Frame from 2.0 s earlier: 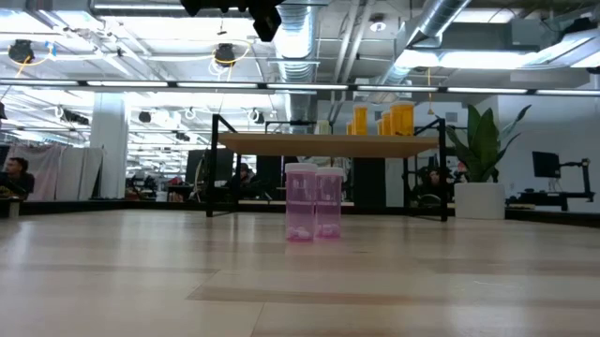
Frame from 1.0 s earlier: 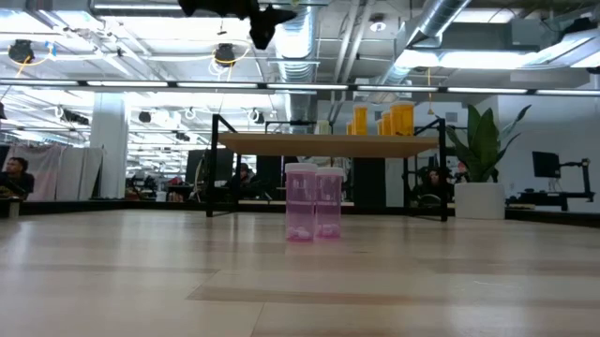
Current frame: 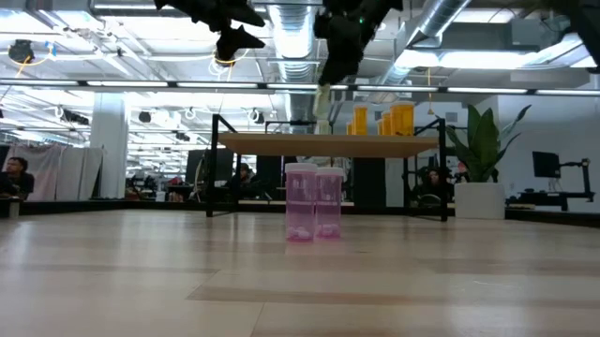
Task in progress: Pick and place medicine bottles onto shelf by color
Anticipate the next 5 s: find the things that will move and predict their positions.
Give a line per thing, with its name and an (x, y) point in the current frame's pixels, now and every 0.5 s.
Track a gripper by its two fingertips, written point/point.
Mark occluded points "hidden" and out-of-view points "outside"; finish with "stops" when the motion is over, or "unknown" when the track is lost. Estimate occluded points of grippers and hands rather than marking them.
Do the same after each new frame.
pale yellow medicine bottle: (322, 101) (325, 118) (324, 122) stops
robot's right gripper: (319, 80)/(321, 85) (324, 105)/(326, 109) (321, 108)/(323, 112) (321, 110)/(323, 113) (322, 110)/(324, 114) (322, 110)/(324, 114) (322, 110)/(324, 115) (320, 98)/(321, 103) (338, 90)/(338, 93) (334, 110)/(334, 110) (329, 113)/(329, 113)

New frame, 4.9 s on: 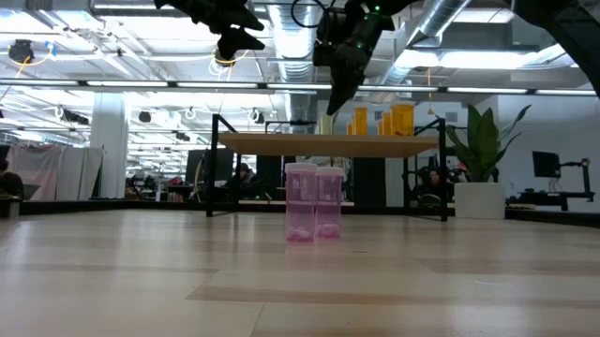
robot's left gripper: (264, 47)/(262, 30) (263, 47)/(262, 30) (263, 47)/(262, 30) (241, 49)/(239, 29) outside outside outside outside outside outside outside
robot's right gripper: (329, 112)/(329, 113) (326, 112)/(326, 112) (329, 112)/(329, 112) (333, 91)/(333, 91) outside outside outside outside outside stops

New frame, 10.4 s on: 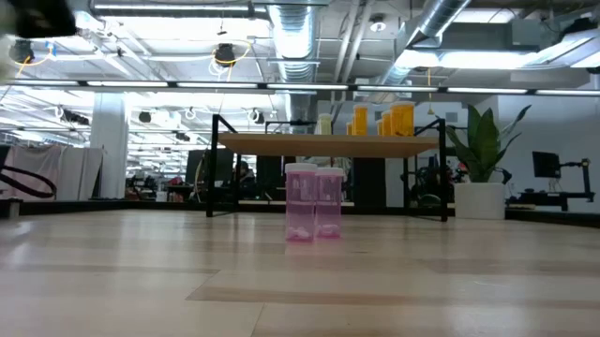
pale yellow medicine bottle: (2, 60) (151, 56) (270, 66) (262, 110) (260, 119) stops
robot's left gripper: outside (210, 27)/(212, 14) (266, 56)/(271, 49) (258, 105)/(263, 100) (257, 114)/(262, 110) (257, 117)/(266, 107) (256, 71)/(265, 62) (222, 2)/outside (210, 13)/outside (209, 25)/(215, 10) (210, 25)/(216, 11)
robot's right gripper: outside outside outside outside outside outside outside outside/(299, 4) (245, 52)/(258, 71) (253, 73)/(265, 84) (257, 94)/(267, 103)

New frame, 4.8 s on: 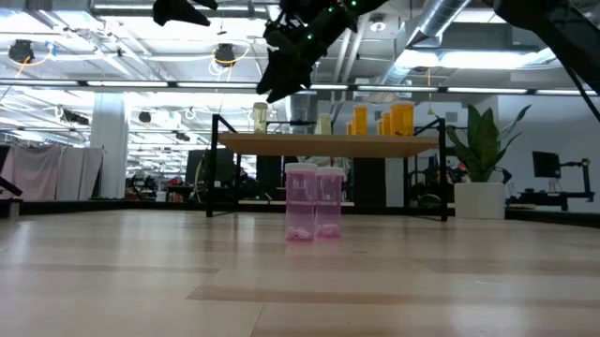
pale yellow medicine bottle: (261, 119) (261, 119) (261, 119) (261, 119) (267, 112) (276, 103) (284, 94) (299, 101) (314, 111) (327, 120) (326, 120)
robot's right gripper: (258, 87)/(269, 97) (255, 91)/(264, 101) (249, 109)/(259, 117) (252, 110)/(261, 117) (254, 103)/(262, 109) (257, 106)/(262, 110) (269, 86)/(273, 91) (314, 75)/(316, 81) (318, 96)/(322, 101) (323, 108)/(327, 112) (319, 107)/(323, 110)

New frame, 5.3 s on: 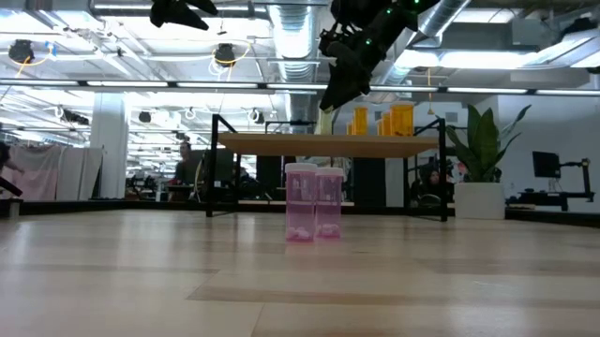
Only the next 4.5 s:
robot's left gripper: (208, 29)/(217, 16) (209, 29)/(217, 15) (209, 29)/(217, 15) (209, 28)/(217, 15) (223, 14)/outside (262, 25)/outside (307, 94)/(328, 55) (339, 146)/(355, 133) (330, 186)/(348, 178) (328, 186)/(345, 181)
robot's right gripper: (322, 109)/(325, 112) (322, 109)/(326, 112) (323, 111)/(331, 115) (316, 80)/(323, 87) outside/(375, 20) outside outside outside outside outside

